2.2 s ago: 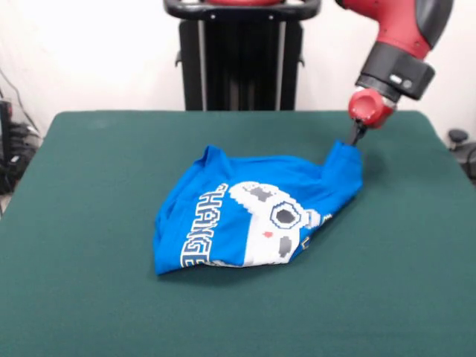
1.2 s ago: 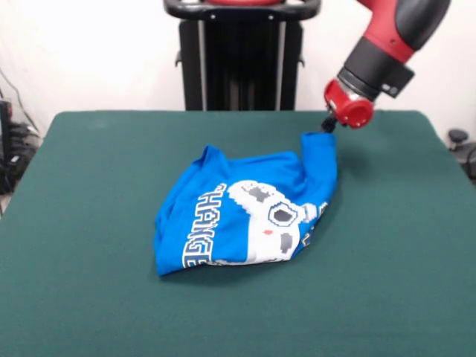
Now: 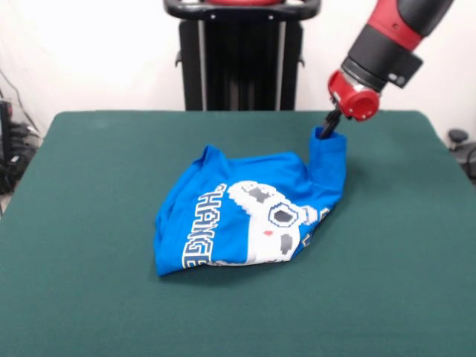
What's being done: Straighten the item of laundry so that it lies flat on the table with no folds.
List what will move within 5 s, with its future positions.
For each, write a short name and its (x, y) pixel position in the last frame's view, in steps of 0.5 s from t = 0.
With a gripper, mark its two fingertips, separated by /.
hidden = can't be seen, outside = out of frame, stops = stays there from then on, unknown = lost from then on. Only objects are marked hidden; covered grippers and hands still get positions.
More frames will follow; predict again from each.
blue printed T-shirt: (246, 204) (248, 204) (251, 203) (255, 201) (257, 204) stops
gripper: (318, 140)/(318, 140) (331, 141)/(331, 141) (356, 141)/(356, 141) (372, 129)/(372, 129) (388, 125)/(388, 121) (404, 127)/(400, 117) (414, 129)/(406, 120) (379, 147)/(365, 133) (338, 150)/(320, 135) (328, 174)/(311, 157) (324, 210)/(309, 190)

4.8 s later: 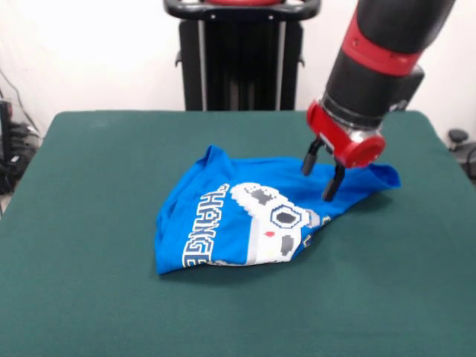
blue printed T-shirt: (257, 207) (257, 207) (257, 207) (257, 207) (257, 207) (258, 208) (260, 210) (261, 210) (262, 204) (264, 189) (265, 178)
gripper: (323, 202)/(308, 182) (335, 231)/(317, 211) (339, 249)/(319, 228) (328, 255)/(306, 234) (291, 252)/(271, 232) (283, 255)/(262, 237) (287, 256)/(270, 246) (281, 251)/(281, 251) (280, 239)/(280, 239) (268, 214)/(268, 214) (264, 202)/(264, 202)

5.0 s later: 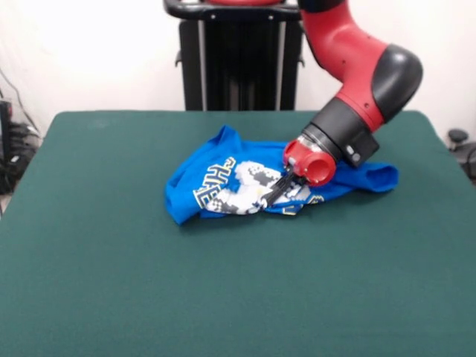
blue printed T-shirt: (266, 177) (268, 166) (267, 158) (266, 160) (268, 164) (273, 159) (274, 155) (271, 158) stops
gripper: (264, 202)/(264, 202) (269, 189)/(269, 189) (252, 153)/(252, 153) (238, 143)/(238, 143) (253, 168)/(253, 168) (261, 158)/(261, 158) (263, 161)/(263, 156) (253, 168)/(255, 161) (243, 156)/(240, 144) (229, 152)/(222, 138) (229, 190)/(216, 175)

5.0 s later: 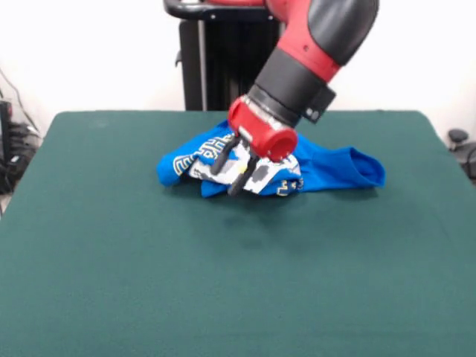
blue printed T-shirt: (269, 161) (268, 161) (268, 161) (268, 161) (268, 161) (268, 161) (268, 161) (268, 161) (271, 159) (278, 153) (290, 141)
gripper: (230, 194)/(216, 179) (230, 226)/(216, 211) (242, 225)/(222, 214) (208, 219)/(185, 211) (189, 235)/(165, 228) (190, 234)/(165, 227) (199, 219)/(175, 212) (205, 203)/(182, 196) (224, 197)/(202, 191) (235, 190)/(213, 184) (257, 163)/(235, 159)

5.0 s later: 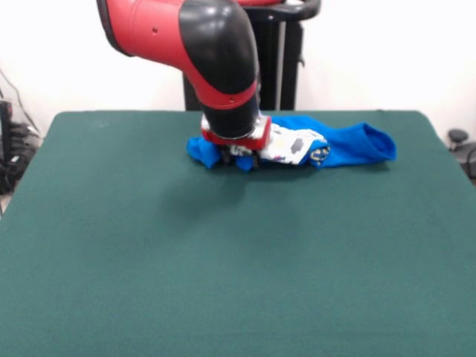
blue printed T-shirt: (289, 141) (293, 137) (294, 136) (293, 136) (288, 133) (288, 134) (292, 138) (298, 134) (300, 126) stops
gripper: (256, 166)/(233, 162) (268, 144)/(246, 140) (270, 144)/(247, 141) (270, 143)/(247, 140) (267, 115)/(244, 111) (265, 107)/(243, 103) (264, 136)/(243, 131) (280, 127)/(261, 122) (295, 103)/(275, 98) (302, 90)/(280, 84) (262, 125)/(240, 116)

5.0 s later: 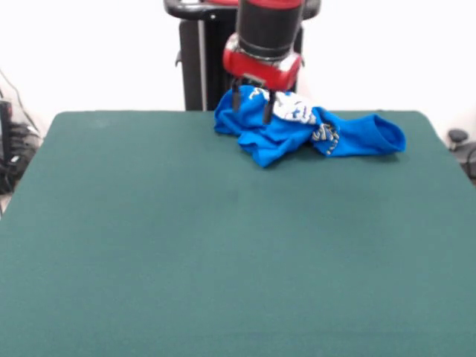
gripper: (262, 125)/(240, 116) (216, 173)/(196, 160) (217, 192)/(199, 180) (243, 189)/(224, 178) (284, 171)/(264, 161) (276, 167)/(256, 157) (266, 163)/(248, 152) (273, 159)/(254, 149) (277, 158)/(259, 148) (283, 159)/(266, 149) (283, 160)/(265, 150)

